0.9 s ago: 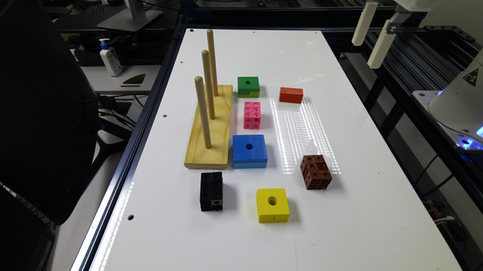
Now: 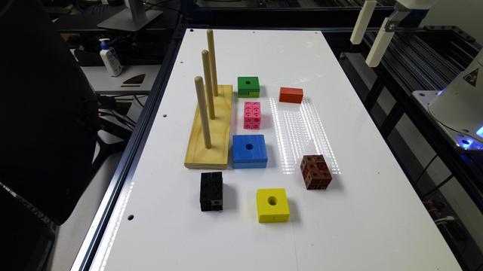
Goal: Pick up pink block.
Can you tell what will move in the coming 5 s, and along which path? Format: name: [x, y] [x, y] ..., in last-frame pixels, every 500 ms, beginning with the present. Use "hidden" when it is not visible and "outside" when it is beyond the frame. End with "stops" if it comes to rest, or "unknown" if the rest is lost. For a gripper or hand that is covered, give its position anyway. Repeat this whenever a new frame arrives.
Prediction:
gripper: [361, 50] [357, 48] [344, 47] [325, 49] [311, 51] [302, 51] [278, 52] [272, 54] [271, 62] [270, 67] [266, 82]

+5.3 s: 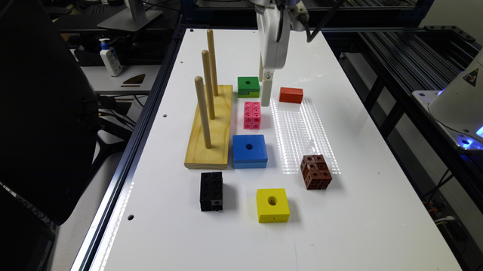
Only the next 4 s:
pink block: [252, 115] [252, 115] [252, 115] [252, 115] [252, 115] [253, 116] [252, 115] [251, 104] [253, 88]
gripper: [265, 88] [259, 91] [257, 101] [254, 108] [255, 113] [254, 117] [253, 116] [252, 108] [254, 94]

